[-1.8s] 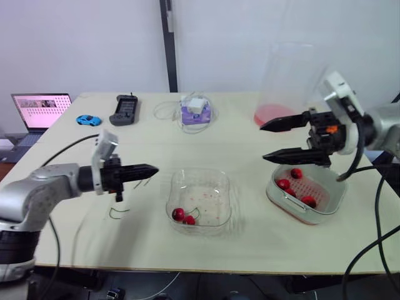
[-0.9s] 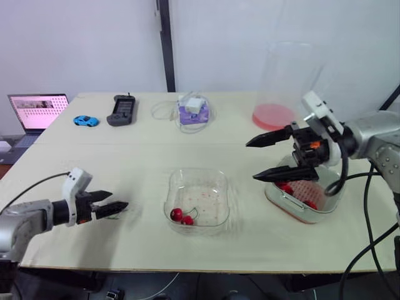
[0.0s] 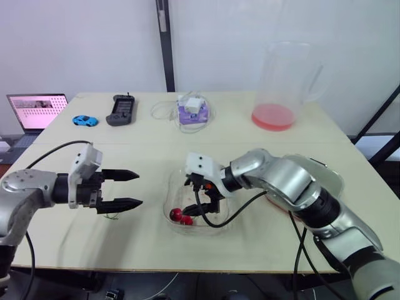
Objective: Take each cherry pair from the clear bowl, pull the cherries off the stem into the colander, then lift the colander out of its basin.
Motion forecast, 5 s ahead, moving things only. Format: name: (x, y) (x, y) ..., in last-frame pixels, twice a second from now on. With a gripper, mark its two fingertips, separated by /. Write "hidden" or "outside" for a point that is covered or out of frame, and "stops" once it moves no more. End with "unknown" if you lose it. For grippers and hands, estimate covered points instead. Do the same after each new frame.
red cherry: (186, 221) (186, 222) (186, 212) (186, 212) (186, 212) (189, 192) (192, 167) (196, 142) (193, 142) (190, 141) (192, 145)
red cherry: (176, 215) (176, 217) (174, 212) (174, 212) (174, 212) (178, 192) (182, 165) (187, 139) (182, 143) (177, 146) (177, 150)
green cherry stem: (194, 212) (190, 213) (186, 202) (186, 202) (186, 202) (188, 181) (192, 155) (196, 129) (192, 129) (188, 129) (189, 132)
red cherry: hidden hidden (288, 184) (288, 185) (288, 186) hidden hidden hidden hidden (295, 188) hidden
left gripper: (140, 176)/(143, 202) (137, 180)/(142, 205) (138, 181)/(143, 206) (138, 182)/(144, 206) (136, 182)/(142, 206) (149, 165)/(155, 184) (165, 143)/(171, 157) (181, 121)/(188, 129) (187, 120)/(191, 125) (193, 118)/(194, 121) (195, 123)/(195, 125)
right gripper: (184, 184)/(182, 213) (187, 200)/(186, 224) (189, 196)/(188, 217) (187, 199)/(186, 222) (186, 204)/(184, 220) (188, 186)/(186, 198) (192, 161)/(190, 173) (196, 137)/(194, 148) (193, 136)/(191, 147) (190, 135)/(187, 146) (220, 123)/(205, 151)

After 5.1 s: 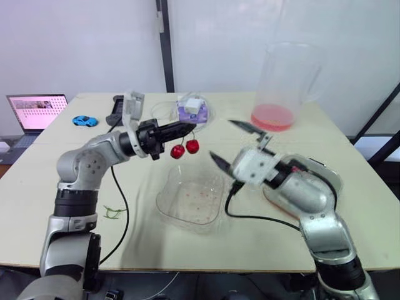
red cherry: (193, 146) (203, 151) (210, 154) (212, 162) (247, 167) (299, 167) (303, 183) (300, 180) hidden hidden hidden
red cherry: (177, 151) (186, 156) (191, 157) (192, 156) (193, 157) (194, 157) (195, 155) (196, 152) (197, 152) stops
green cherry stem: (189, 133) (200, 137) (206, 139) (207, 140) (207, 141) (208, 141) (208, 139) (210, 135) stops
red cherry: hidden hidden hidden hidden hidden (288, 178) (284, 179) (279, 181) hidden hidden hidden
red cherry: hidden hidden hidden hidden hidden (294, 188) (291, 184) (288, 179) hidden hidden hidden
left gripper: (196, 124)/(196, 126) (208, 128)/(208, 130) (216, 130)/(216, 133) (216, 130)/(217, 132) (216, 129)/(217, 131) (216, 129)/(217, 131) (217, 127)/(217, 129) (219, 122)/(220, 124) stops
right gripper: (228, 120)/(209, 152) (218, 134)/(201, 158) (208, 145)/(197, 159) (206, 157)/(200, 165) (241, 163)/(234, 171) (295, 163)/(289, 170) (291, 166)/(283, 177) (247, 144)/(233, 163) (203, 144)/(189, 160) (195, 142)/(183, 153) (193, 147)/(187, 152)

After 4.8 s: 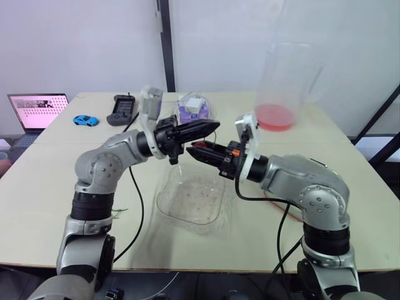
red cherry: (199, 148) (201, 156) (220, 158) (262, 153) (295, 181) hidden hidden hidden hidden hidden hidden
green cherry stem: (211, 134) (212, 139) (211, 141) (206, 137) (200, 141) (169, 158) (121, 182) (111, 195) stops
left gripper: (219, 122)/(220, 124) (220, 128)/(221, 130) (221, 128)/(221, 130) (218, 123)/(218, 125) (212, 127)/(212, 129) (181, 146)/(182, 148) (134, 172)/(135, 174) (104, 193)/(116, 202) (118, 154)/(128, 169) (176, 133)/(175, 155) (196, 144)/(192, 170)
right gripper: (193, 144)/(186, 149) (195, 152)/(189, 158) (213, 154)/(207, 160) (254, 150)/(248, 157) (293, 176)/(286, 182) (276, 181)/(274, 198) (242, 166)/(249, 202) (235, 168)/(243, 204) (252, 152)/(250, 180) (288, 160)/(274, 184) (304, 191)/(291, 211)

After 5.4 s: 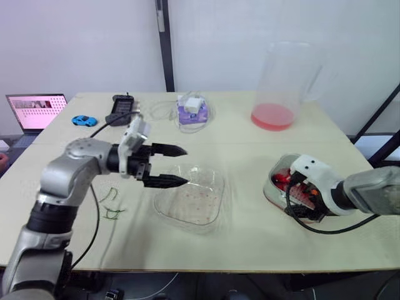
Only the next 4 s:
red cherry: hidden hidden (309, 168) (313, 163) (315, 164) (312, 167) (294, 143) hidden (246, 164)
pale green colander: (305, 187) (307, 182) (310, 177) (312, 169) (315, 169) (312, 172) (295, 144) (249, 152) (244, 161)
red cherry: (294, 173) hidden hidden (306, 151) (309, 155) (306, 157) (286, 130) (231, 144) (226, 152)
red cherry: (279, 179) (283, 173) (287, 167) (291, 159) (295, 159) (294, 162) (276, 141) (231, 155) (227, 164)
red cherry: (290, 179) (294, 174) (297, 168) (301, 159) (304, 161) (302, 164) (286, 141) (238, 157) (235, 162)
left gripper: (188, 153)/(188, 181) (179, 153)/(180, 180) (171, 152)/(172, 179) (177, 150)/(178, 177) (180, 149)/(180, 176) (181, 148)/(182, 175) (169, 151)/(174, 178) (138, 163)/(151, 187) (123, 172)/(141, 194)
right gripper: (290, 199)/(284, 211) (292, 193)/(288, 202) (295, 187)/(291, 192) (297, 182)/(294, 186) (300, 182)/(296, 186) (296, 183)/(293, 187) (281, 161)/(277, 165) (243, 167)/(241, 172) (242, 167)/(238, 184)

